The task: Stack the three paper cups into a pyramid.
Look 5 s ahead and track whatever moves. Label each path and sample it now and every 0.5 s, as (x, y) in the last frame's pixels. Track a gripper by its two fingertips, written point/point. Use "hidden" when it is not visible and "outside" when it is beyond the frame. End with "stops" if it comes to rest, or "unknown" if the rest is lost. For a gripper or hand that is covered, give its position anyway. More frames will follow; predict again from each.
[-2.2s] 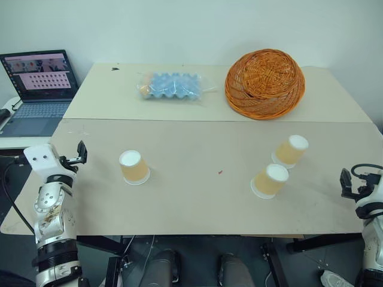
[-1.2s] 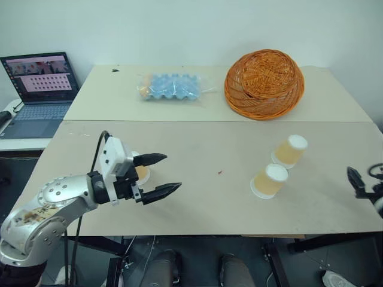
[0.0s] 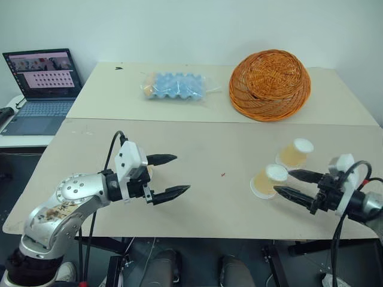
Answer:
yellow paper cup: (269, 181) (269, 181) (269, 181) (259, 178) (233, 171) (207, 163) (203, 163) stops
left gripper: (178, 157)/(191, 186) (176, 156)/(190, 184) (176, 156)/(190, 183) (176, 156)/(190, 183) (175, 156)/(189, 183) (175, 156)/(189, 183) (174, 156)/(189, 184) (173, 156)/(188, 184) (172, 155)/(187, 183) (171, 153)/(186, 180) (172, 149)/(187, 176)
right gripper: (273, 187)/(288, 172) (267, 179)/(284, 165) (260, 176)/(277, 161) (250, 172)/(264, 157) (225, 168)/(234, 151) (200, 164)/(204, 145) (204, 165)/(209, 146) (218, 169)/(224, 149) (243, 172)/(254, 152) (278, 160)/(303, 150) (279, 143)/(307, 139)

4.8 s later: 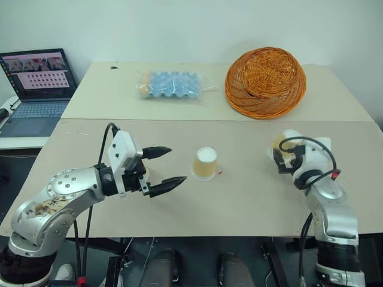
yellow paper cup: (285, 146) (286, 144) (285, 143) (285, 142) (283, 130) (247, 169) (238, 168) (234, 163) (225, 164) (227, 166) (229, 167)
right gripper: (275, 148)/(303, 143) (284, 136)/(312, 133) (282, 129)/(310, 126) (278, 130)/(302, 127) (277, 119)/(301, 116) (244, 166)/(253, 145) (233, 165)/(239, 147) (228, 162)/(235, 144) (219, 163)/(225, 145) (218, 164)/(225, 143) (230, 171)/(236, 149)

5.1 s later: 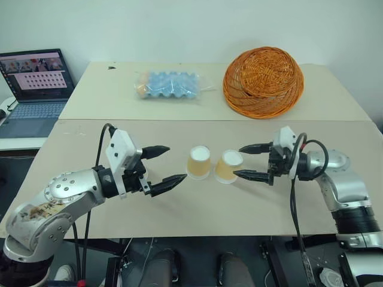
yellow paper cup: (135, 168) (135, 168) (135, 168) (135, 168) (135, 168) (137, 168) (138, 167) (138, 166) (137, 166) (146, 159) (193, 128)
left gripper: (171, 148)/(187, 175) (171, 146)/(188, 173) (172, 146)/(188, 173) (170, 148)/(186, 174) (158, 152)/(177, 174) (134, 156)/(159, 170) (110, 161)/(141, 166) (122, 156)/(150, 163) (123, 148)/(149, 155) (135, 143)/(156, 149) (186, 107)/(206, 122)
right gripper: (233, 172)/(238, 150) (250, 172)/(259, 153) (243, 170)/(252, 152) (246, 172)/(256, 153) (255, 179)/(264, 157) (253, 176)/(258, 149) (251, 173)/(253, 141) (254, 173)/(258, 141) (254, 175)/(259, 144) (256, 176)/(262, 145) (256, 178)/(263, 149)

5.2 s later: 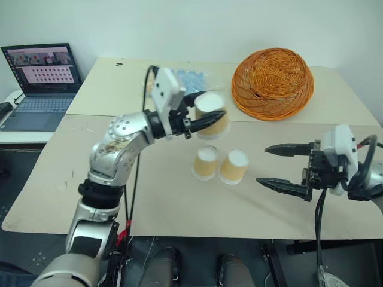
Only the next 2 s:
yellow paper cup: (212, 115) (228, 123) (229, 138) (229, 143) (229, 144)
left gripper: (207, 92)/(226, 112) (225, 99)/(243, 120) (230, 115)/(244, 135) (234, 119)/(244, 143) (227, 117)/(237, 142)
right gripper: (256, 179)/(264, 150) (257, 179)/(268, 150) (259, 178)/(272, 151) (261, 177)/(274, 149) (262, 176)/(275, 147)

